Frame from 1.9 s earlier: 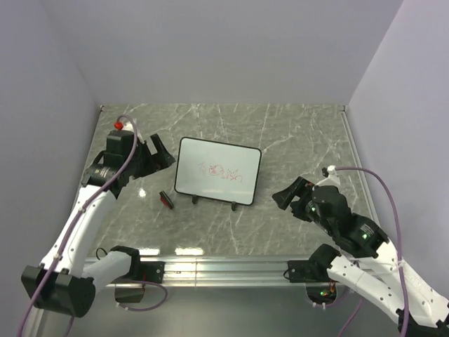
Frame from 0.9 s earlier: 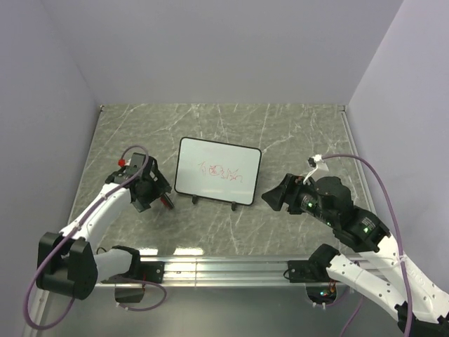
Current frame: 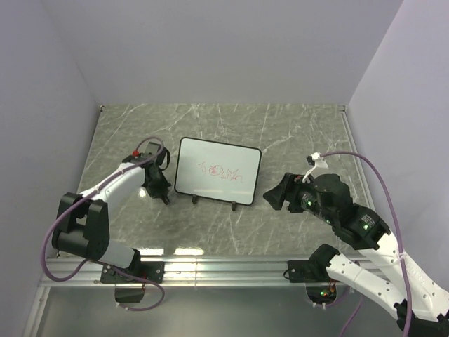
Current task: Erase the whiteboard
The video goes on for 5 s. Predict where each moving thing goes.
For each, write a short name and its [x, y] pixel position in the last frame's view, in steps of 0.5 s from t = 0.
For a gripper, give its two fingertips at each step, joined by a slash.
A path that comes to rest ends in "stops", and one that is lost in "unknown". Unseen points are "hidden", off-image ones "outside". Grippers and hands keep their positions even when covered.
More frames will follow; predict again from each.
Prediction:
red eraser: [163, 197] [156, 208] [169, 218] [169, 218] [169, 218] [169, 218] [169, 218] [169, 218] [169, 218] [170, 216] [190, 198]
robot's left gripper: [164, 195]/[164, 195] [157, 208]/[157, 208] [164, 218]/[182, 217] [172, 207]/[185, 201] [166, 227]/[178, 219] [163, 218]/[177, 210] [163, 211]/[177, 205] [159, 218]/[172, 211] [163, 217]/[175, 211] [168, 215]/[173, 212] [183, 181]/[189, 179]
robot's right gripper: [263, 193]/[282, 194] [267, 191]/[285, 192] [268, 192]/[286, 192] [266, 195]/[285, 193] [262, 197]/[281, 195] [262, 197]/[281, 195] [263, 197]/[281, 195] [264, 197]/[282, 195] [263, 197]/[282, 195] [265, 191]/[284, 191] [258, 159]/[275, 164]

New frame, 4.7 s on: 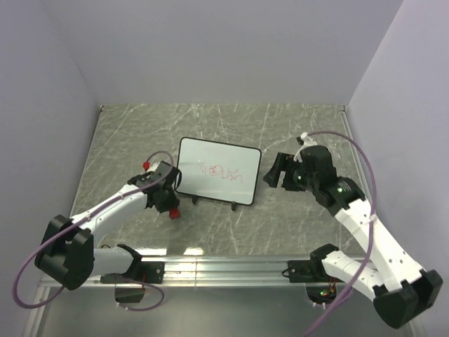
red eraser: [173, 209] [206, 187] [231, 171] [237, 173] hidden hidden hidden hidden hidden hidden hidden
robot's left gripper: [170, 207]/[176, 205] [199, 174]/[205, 172] [230, 168]/[236, 167] [236, 171]/[242, 171] [237, 172]/[243, 172] [208, 167]/[213, 166] [216, 176]/[222, 175] [235, 180]/[240, 180] [235, 180]/[241, 180] [232, 176]/[238, 176] [232, 175]/[238, 175]
robot's right gripper: [264, 177]/[282, 180] [255, 156]/[271, 161] [249, 159]/[264, 163] [249, 158]/[254, 159] [249, 159]/[254, 160] [252, 164]/[256, 164] stops

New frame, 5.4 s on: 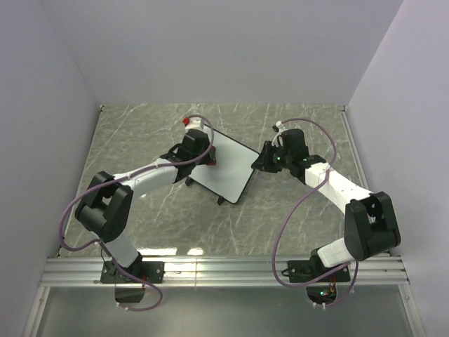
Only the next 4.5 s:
red eraser: [210, 156] [194, 151] [199, 149] [217, 154] [217, 158] [197, 179] [184, 214] stops
robot's left gripper: [207, 153]/[213, 153] [185, 150]/[190, 149] [197, 145]/[202, 144] [225, 155]/[230, 155] [217, 150]/[223, 150] [184, 193]/[190, 192] [176, 213]/[190, 210] [172, 201]/[190, 198] [152, 158]/[173, 154] [155, 148]/[172, 147]
robot's right gripper: [252, 167]/[255, 167] [251, 167]/[254, 168] [251, 168]/[253, 169] [251, 168]/[253, 169] [250, 167]/[252, 168] [250, 164]/[267, 168] [262, 171]/[279, 175] [269, 178]/[286, 181] [275, 180]/[292, 184] [276, 183]/[294, 187]

